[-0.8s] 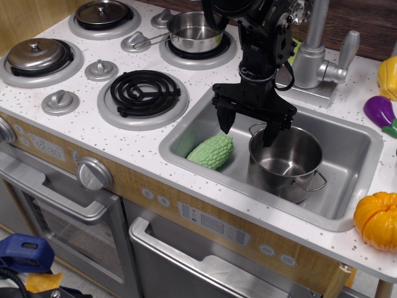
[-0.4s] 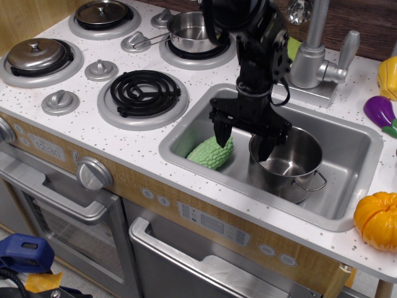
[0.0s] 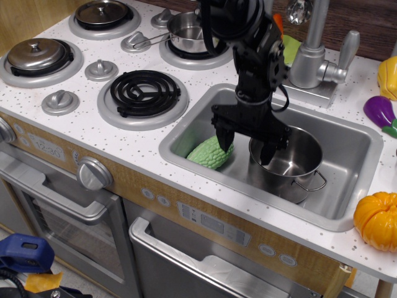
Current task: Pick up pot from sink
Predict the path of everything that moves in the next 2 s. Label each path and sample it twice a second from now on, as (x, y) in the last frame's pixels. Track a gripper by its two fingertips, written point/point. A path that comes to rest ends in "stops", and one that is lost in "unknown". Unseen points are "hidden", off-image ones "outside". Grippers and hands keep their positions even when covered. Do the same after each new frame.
steel pot with two handles: (284, 164) (281, 164) (277, 165) (276, 161) (280, 144)
black robot gripper: (225, 152)/(265, 165) (228, 158)/(257, 166) (232, 162)/(248, 165) (237, 155)/(246, 158) (241, 133)/(250, 135)

